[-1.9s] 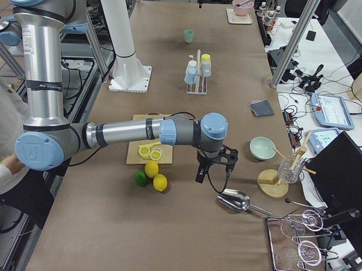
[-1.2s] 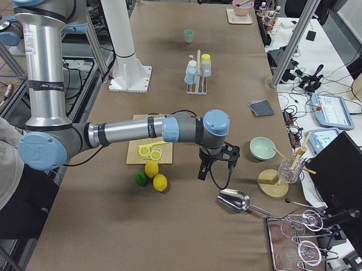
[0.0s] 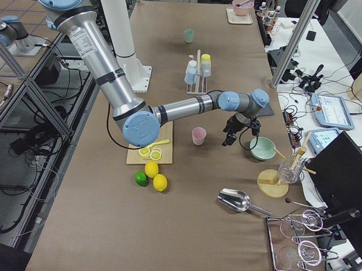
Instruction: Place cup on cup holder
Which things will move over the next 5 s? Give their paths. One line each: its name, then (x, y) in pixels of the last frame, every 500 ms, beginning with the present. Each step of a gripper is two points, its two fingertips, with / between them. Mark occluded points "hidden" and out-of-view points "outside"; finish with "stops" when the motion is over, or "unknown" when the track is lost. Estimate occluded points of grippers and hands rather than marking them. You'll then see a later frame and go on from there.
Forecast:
robot's left gripper: outside outside outside outside/(223, 7) (218, 14)/(218, 22) (212, 25)/(210, 32) (204, 30)/(202, 37) (199, 32)/(196, 39) (196, 33)/(193, 40) (194, 33)/(191, 40) (191, 34)/(188, 42)
robot's right gripper: (224, 133)/(223, 145) (222, 132)/(223, 144) (215, 134)/(214, 147) (213, 133)/(212, 146) (210, 131)/(210, 144) (205, 132)/(205, 145) (202, 133)/(201, 145) (199, 133)/(199, 145) (197, 133)/(197, 144) (203, 132)/(202, 142) (219, 120)/(220, 131)

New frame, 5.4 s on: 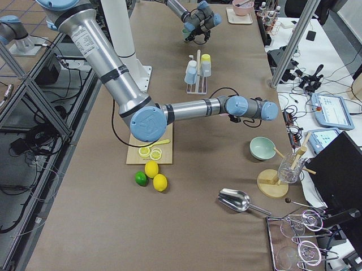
pink cup: hidden hidden hidden (237, 81) (232, 81) (228, 80) (221, 74) (213, 68) (207, 62) stops
mint green cup: (187, 34) (194, 30) (200, 26) (207, 22) (215, 21) (223, 20) (230, 16) (236, 12) (240, 10) (229, 20) (216, 30)
robot's left gripper: (187, 36)/(185, 42) (187, 36)/(185, 41) (195, 33)/(194, 37) (207, 26)/(207, 30) (218, 26)/(219, 30) (231, 21)/(232, 24) (244, 11)/(245, 12) (250, 5)/(250, 6) (247, 8)/(246, 8) (236, 16)/(234, 17) (221, 30)/(219, 31)
robot's right gripper: (225, 103)/(226, 114) (228, 87)/(230, 98) (232, 76)/(235, 86) (233, 77)/(241, 82) (226, 79)/(236, 79) (218, 76)/(228, 75) (214, 66)/(224, 64) (206, 61)/(216, 59) (201, 62)/(210, 60) stops

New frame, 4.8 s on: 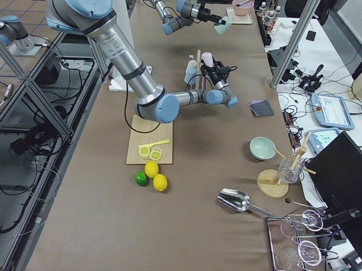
pink cup: (208, 60) (208, 65) (207, 68) (207, 72) (206, 75) stops
mint green cup: (222, 25) (208, 37) (202, 41) (198, 44) (194, 47) (193, 52) (191, 57) (190, 60) stops
robot's left gripper: (228, 24)/(226, 25) (213, 36)/(211, 37) (203, 42)/(200, 44) (199, 44)/(196, 46) (199, 46)/(196, 48) (199, 48)/(196, 50) (199, 49)/(197, 52) (199, 47)/(196, 51) (203, 43)/(200, 46) (223, 32)/(220, 37) (234, 27)/(232, 34)
robot's right gripper: (202, 60)/(211, 57) (203, 60)/(212, 58) (206, 62)/(219, 59) (217, 61)/(228, 62) (235, 62)/(237, 72) (243, 75)/(233, 87) (226, 85)/(218, 96) (207, 96)/(205, 109) (202, 107)/(205, 121) (205, 122)/(212, 138) (203, 155)/(205, 173)

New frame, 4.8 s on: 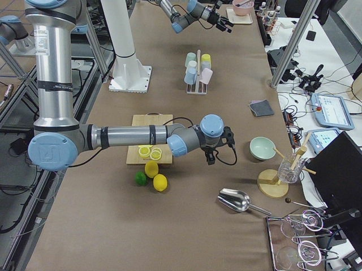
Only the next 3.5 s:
robot's left gripper: (232, 28)/(230, 34) (232, 27)/(231, 34) (223, 27)/(223, 34) (216, 22)/(215, 28) (208, 14)/(207, 20) (202, 9)/(200, 14) stops
robot's right gripper: (204, 142)/(209, 158) (201, 168)/(200, 186) (199, 174)/(195, 192) (199, 173)/(195, 191) (198, 171)/(193, 189) (197, 166)/(191, 184) stops

